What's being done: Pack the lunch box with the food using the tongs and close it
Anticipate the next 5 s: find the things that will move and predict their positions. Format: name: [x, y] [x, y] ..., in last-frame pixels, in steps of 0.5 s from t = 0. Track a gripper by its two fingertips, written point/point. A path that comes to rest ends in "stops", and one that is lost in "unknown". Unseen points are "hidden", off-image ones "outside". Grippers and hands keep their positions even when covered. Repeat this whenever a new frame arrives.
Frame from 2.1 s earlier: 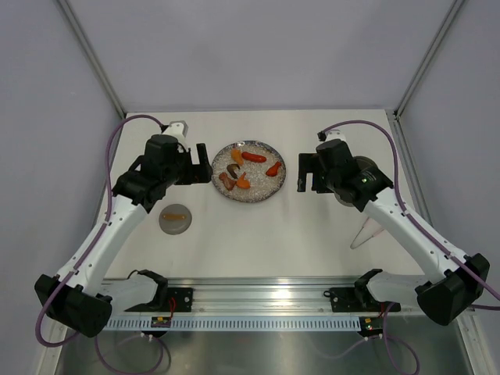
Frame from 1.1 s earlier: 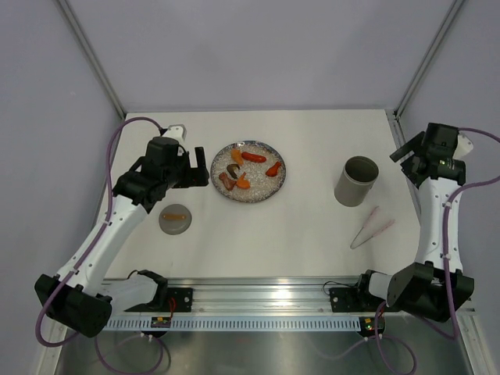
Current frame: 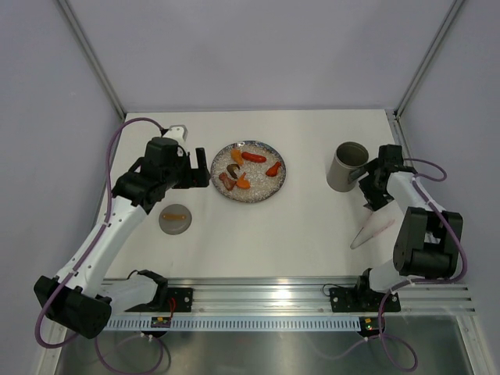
grey cylindrical lunch box: [347, 166] [342, 157] [329, 154] [304, 151] stops
pink-tipped metal tongs: [370, 229] [370, 229] [370, 229] [370, 229] [370, 229] [369, 226] [360, 217] [334, 207] [305, 203] [297, 204] [295, 203]
robot's left gripper: [181, 176]/[209, 175] [180, 176]/[208, 175] [177, 179]/[206, 179] [176, 181]/[205, 180] [177, 182]/[206, 182] [178, 182]/[206, 182] [178, 183]/[206, 182] [178, 183]/[207, 182] [178, 183]/[207, 182] [178, 184]/[207, 182] [175, 186]/[203, 182]
robot's right gripper: [351, 183]/[365, 204] [368, 171]/[380, 193] [345, 152]/[357, 173] [340, 151]/[354, 170] [365, 194]/[383, 215] [355, 218]/[372, 238] [344, 212]/[362, 225] [327, 212]/[339, 215] [293, 222]/[304, 220] [287, 222]/[309, 218] [287, 215]/[310, 214]

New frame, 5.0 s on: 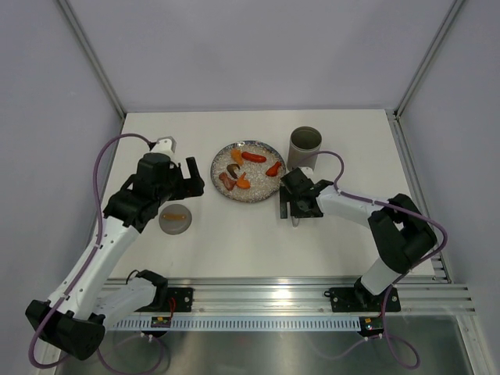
pink-tipped metal tongs: [295, 203] [295, 203] [295, 203] [295, 204] [284, 194] [277, 186] [274, 181] [273, 179] stops
robot's right gripper: [286, 215]/[310, 214] [284, 208]/[304, 208] [291, 205]/[295, 206] [298, 216]/[301, 215] [279, 200]/[285, 200] [269, 191]/[277, 192] [267, 188]/[277, 190] stops

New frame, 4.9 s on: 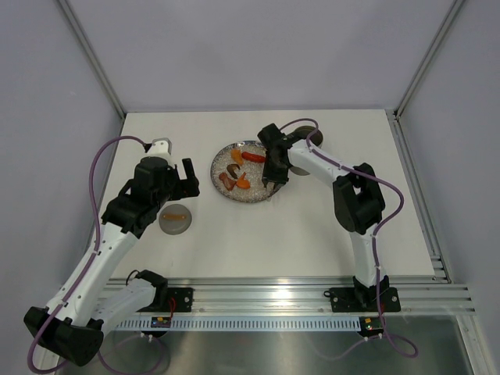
pink-tipped metal tongs: [273, 178] [273, 171] [283, 155] [301, 149] [305, 150] [305, 151] [305, 150] [305, 149] [293, 154] [261, 172] [251, 172]
red toy drumstick: hidden hidden [287, 135] [303, 133] hidden hidden hidden hidden hidden hidden hidden
robot's right gripper: [267, 186]/[274, 187] [267, 180]/[274, 181] [276, 160]/[284, 161] [305, 154]/[313, 155] [304, 158]/[312, 159] [303, 157]/[311, 158] [301, 156]/[311, 157] [305, 155]/[307, 156] [296, 153]/[296, 153] [264, 182]/[266, 182] [250, 174]/[253, 173]

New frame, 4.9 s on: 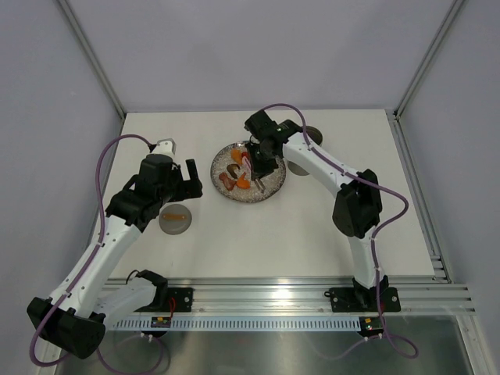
pink-tipped metal tongs: [253, 174] [245, 166] [245, 165] [244, 165] [243, 167] [242, 167] [243, 167] [243, 168] [246, 157] [277, 134] [303, 146]
orange toy chicken wing: [237, 156] [237, 156] [237, 156] [237, 156] [237, 156] [236, 157] [236, 157] [237, 155] [241, 142] [275, 114] [301, 128]
robot's right gripper: [254, 179]/[257, 178] [246, 172]/[251, 171] [242, 170]/[249, 169] [242, 171]/[251, 169] [240, 172]/[249, 171] [237, 172]/[247, 171] [239, 175]/[250, 174] [245, 174]/[245, 174] [244, 162]/[244, 162] [278, 139]/[278, 139] [306, 153]/[306, 153]

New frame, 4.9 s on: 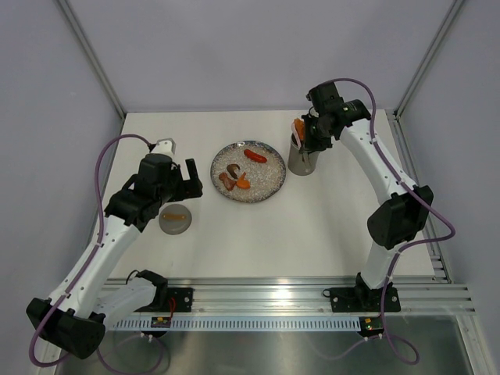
pink-tipped metal tongs: [302, 146] [307, 149] [310, 152] [310, 150] [315, 145] [306, 143] [278, 161] [265, 175] [255, 185] [251, 192] [248, 199]
orange toy chicken wing: [300, 128] [304, 132] [305, 138] hidden hidden hidden hidden hidden hidden hidden hidden
robot's right gripper: [305, 152]/[305, 152] [310, 155]/[312, 155] [308, 158]/[317, 158] [308, 156]/[317, 156] [310, 148]/[318, 148] [318, 135]/[322, 135] [273, 172]/[277, 171] [257, 188]/[264, 187] [252, 190]/[262, 189] [248, 194]/[259, 192] [246, 192]/[252, 191]

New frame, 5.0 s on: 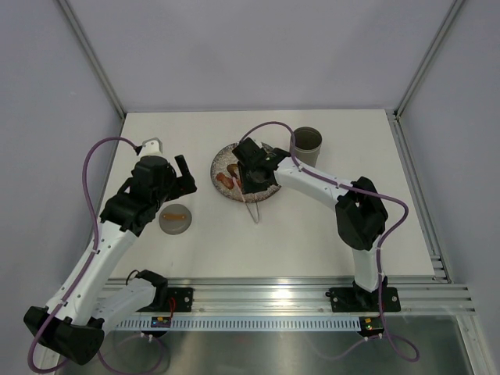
pink-tipped metal tongs: [248, 199] [249, 196] [250, 195] [250, 195] [249, 196] [249, 192] [246, 185] [269, 161] [307, 141] [312, 151] [307, 152]
orange toy fried shrimp: [242, 181] hidden hidden hidden hidden hidden [240, 174] [264, 148] [305, 125] [308, 138] [304, 140]
robot's right gripper: [246, 192]/[253, 191] [246, 194]/[256, 192] [247, 204]/[265, 199] [246, 207]/[262, 202] [250, 207]/[259, 205] [251, 204]/[258, 202] [248, 196]/[256, 193] [261, 174]/[269, 172] [308, 148]/[317, 148] [313, 159]/[321, 159] [308, 160]/[316, 160]

